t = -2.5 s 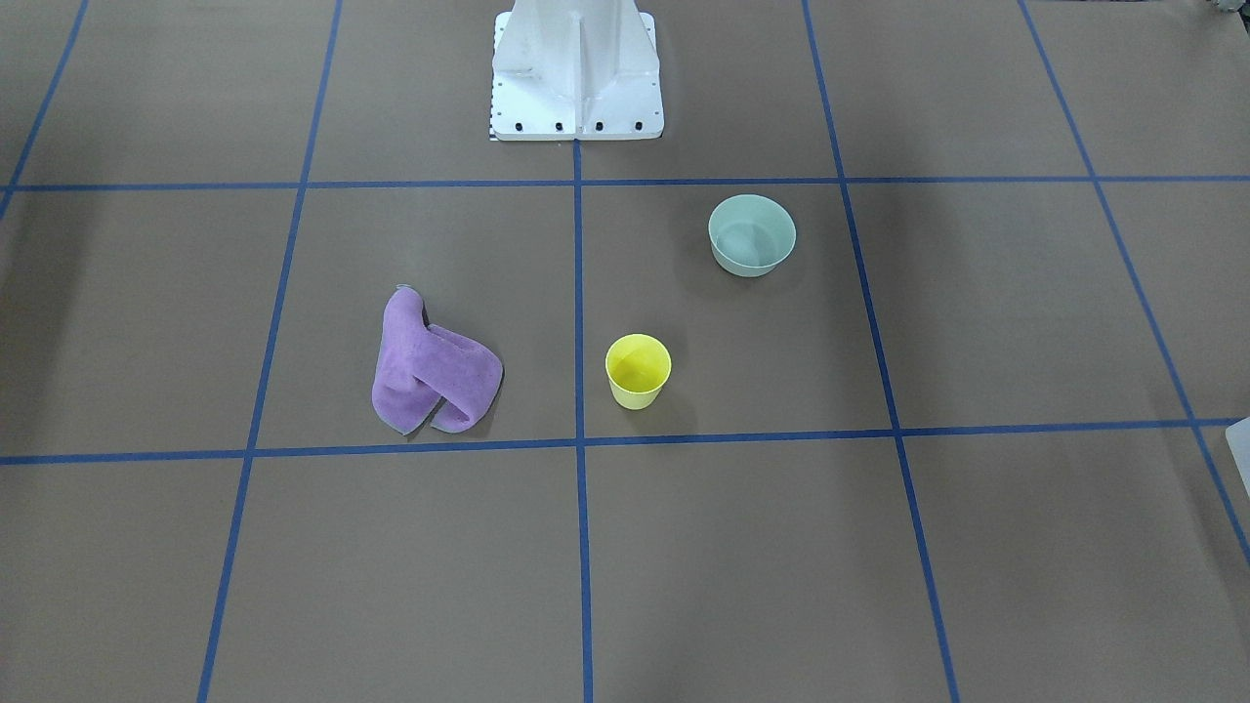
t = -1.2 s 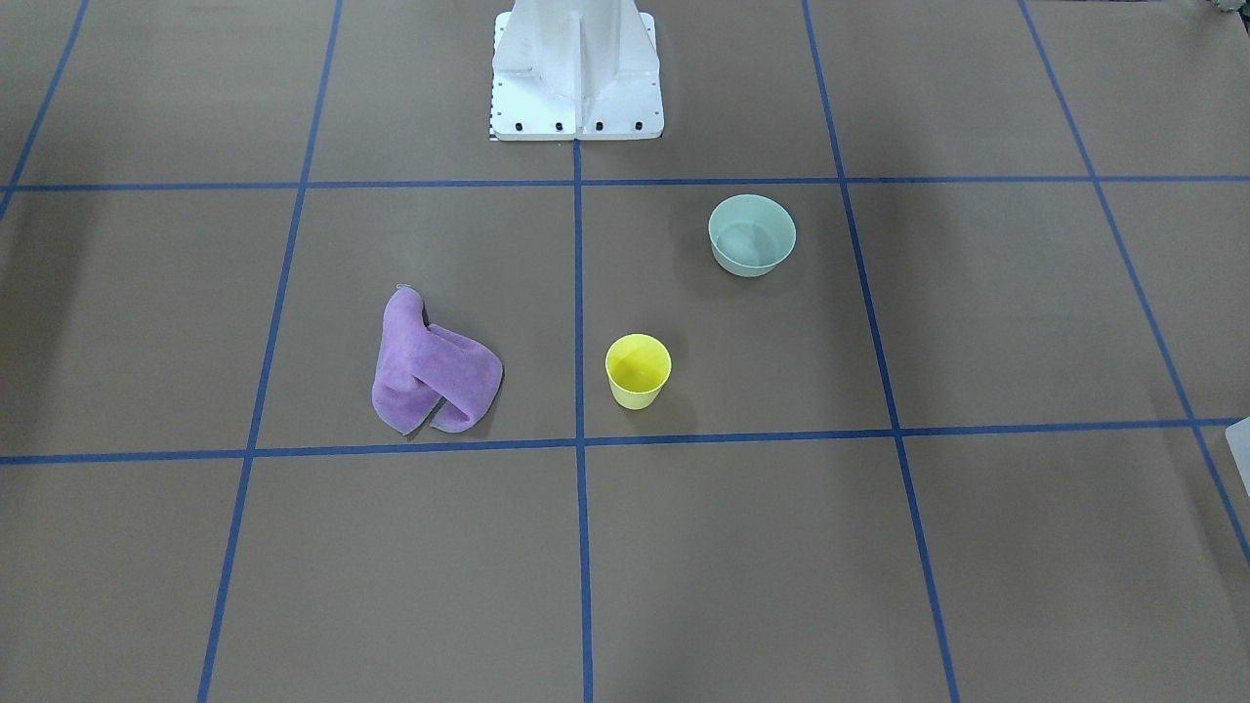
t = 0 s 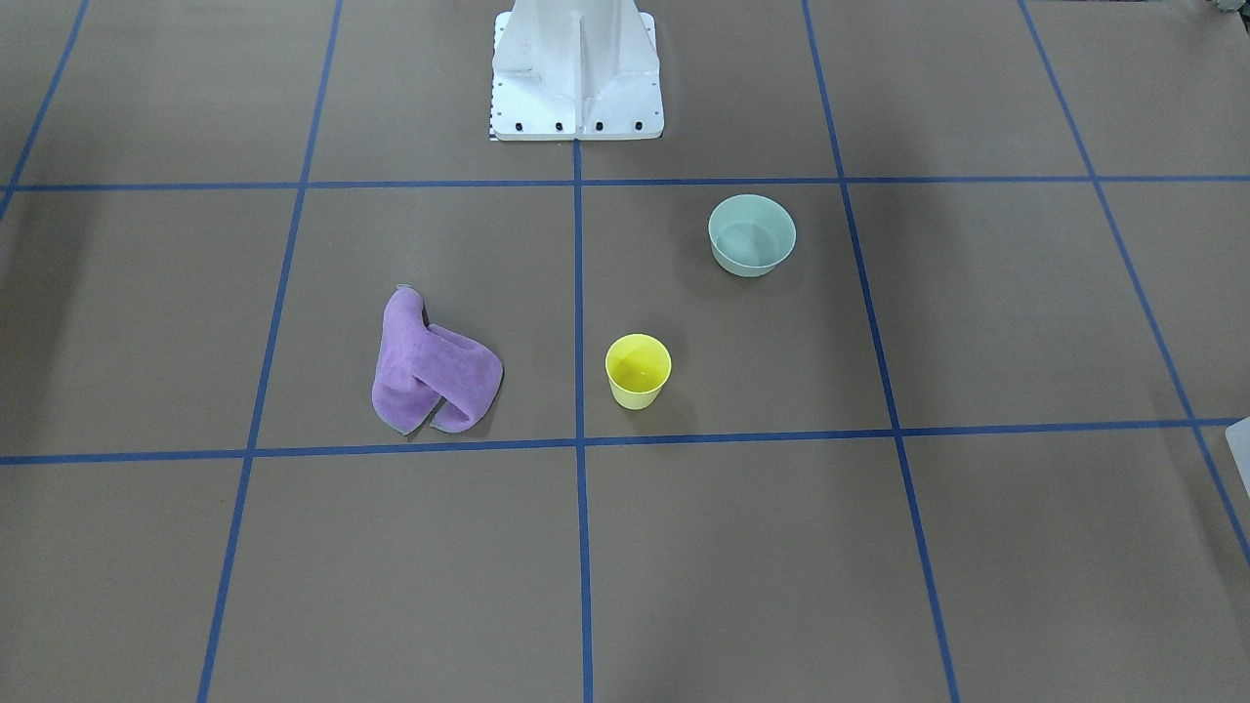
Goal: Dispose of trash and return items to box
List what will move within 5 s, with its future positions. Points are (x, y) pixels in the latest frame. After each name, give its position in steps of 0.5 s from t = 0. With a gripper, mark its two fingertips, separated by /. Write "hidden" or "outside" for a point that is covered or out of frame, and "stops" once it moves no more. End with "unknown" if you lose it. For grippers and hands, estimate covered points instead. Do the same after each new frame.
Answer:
pale green bowl: (752, 234) (752, 234) (752, 234) (752, 234) (752, 234) (752, 234) (752, 234) (752, 234) (751, 236) (750, 227) (779, 213)
robot's left gripper: outside outside outside outside/(1197, 235) (1009, 183)/(948, 193) (865, 182)/(803, 190) (814, 220)/(754, 229) (820, 227)/(762, 236) (802, 233)/(766, 238) (783, 232)/(780, 232) (794, 189)/(792, 189)

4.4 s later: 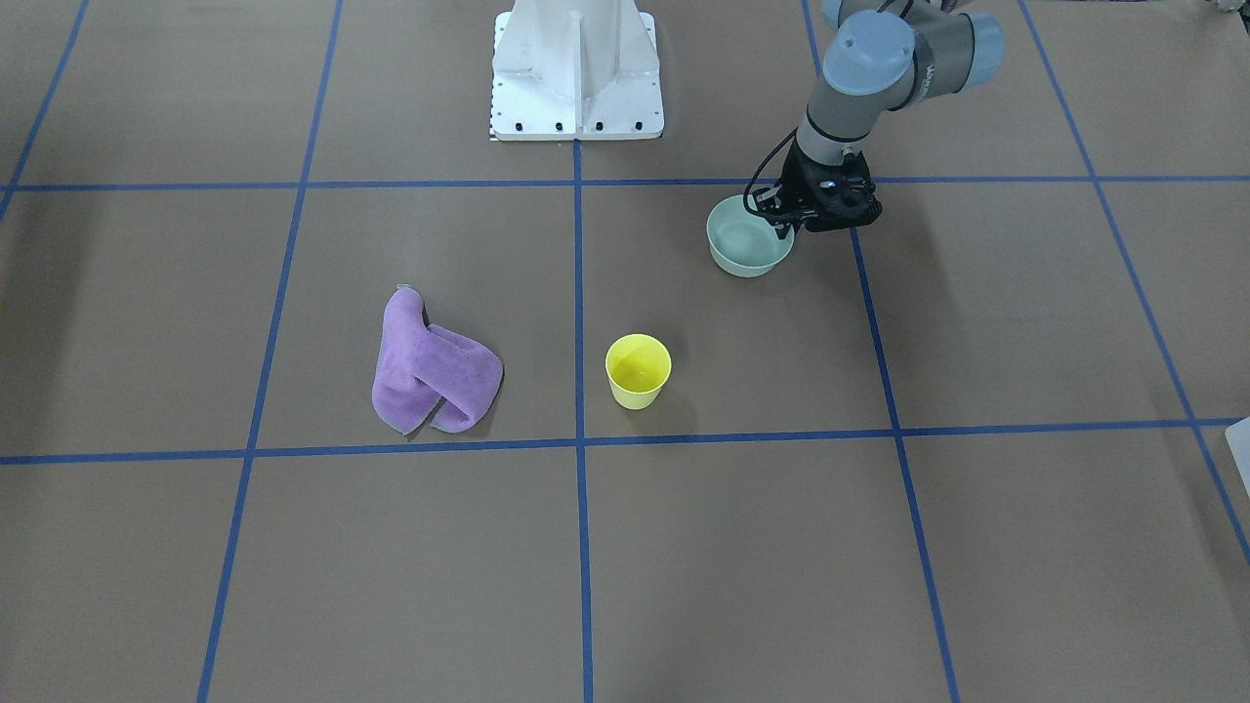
pale green bowl: (750, 236) (750, 201) (909, 285) (1085, 382) (1182, 435) hidden hidden hidden hidden hidden hidden
robot's left gripper: (788, 234)/(777, 235) (784, 202)/(783, 202) (865, 204)/(863, 204) (1082, 355)/(1080, 355) outside outside outside outside outside outside outside

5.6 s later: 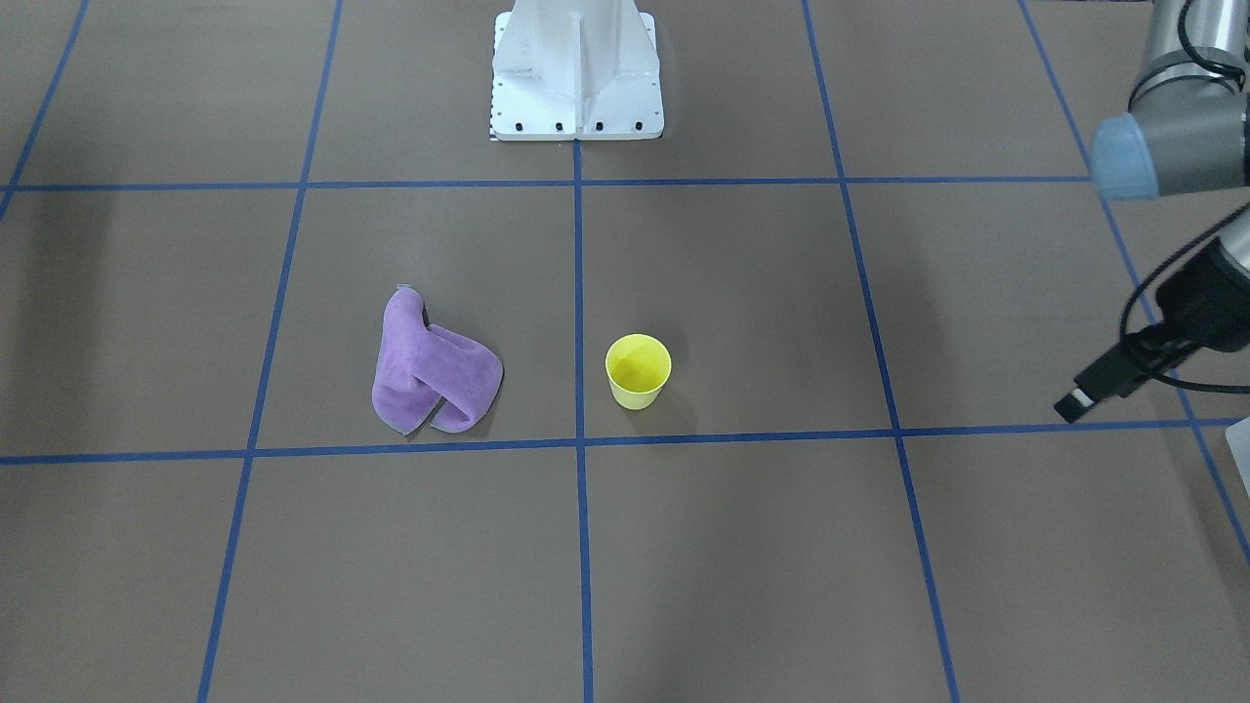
yellow cup: (637, 369) (637, 369) (637, 369) (637, 369) (637, 368) (637, 363) (669, 361) (806, 362) (974, 350) (1072, 346) (1127, 344)
purple cloth: (430, 369) (430, 369) (430, 369) (430, 369) (430, 369) (430, 369) (430, 369) (430, 369) (430, 370) (431, 372) (383, 370)
robot's left gripper: (1122, 396)/(1073, 418) (885, 348)/(822, 365) (766, 329)/(700, 347) (724, 332)/(660, 352) (705, 357)/(644, 376) (673, 361)/(649, 368) (675, 350)/(673, 350) (830, 354)/(829, 355) (1042, 338)/(1040, 338) (1144, 331)/(1142, 332) (1195, 339)/(1193, 340)
robot's right gripper: outside outside outside outside outside outside (25, 220)/outside (241, 268)/(152, 284) (384, 340)/(309, 354) (443, 335)/(376, 344) (433, 340)/(414, 343)

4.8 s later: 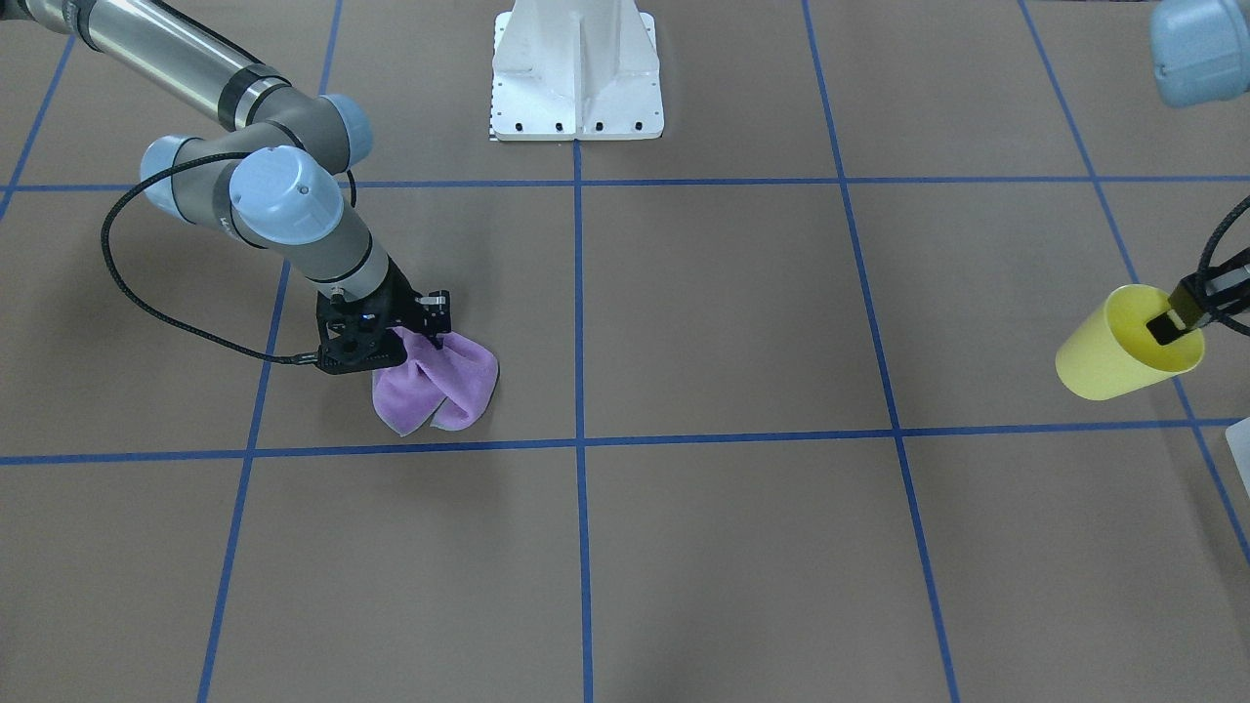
purple cloth: (432, 373) (320, 367) (209, 362) (127, 357) hidden hidden hidden hidden hidden hidden hidden
robot's left gripper: (1162, 333)/(1159, 333) outside outside outside outside outside outside outside outside outside outside
robot's right gripper: (440, 338)/(394, 344) (417, 335)/(413, 335) (288, 321)/(284, 321) (46, 307)/(41, 307) outside outside outside outside outside outside outside

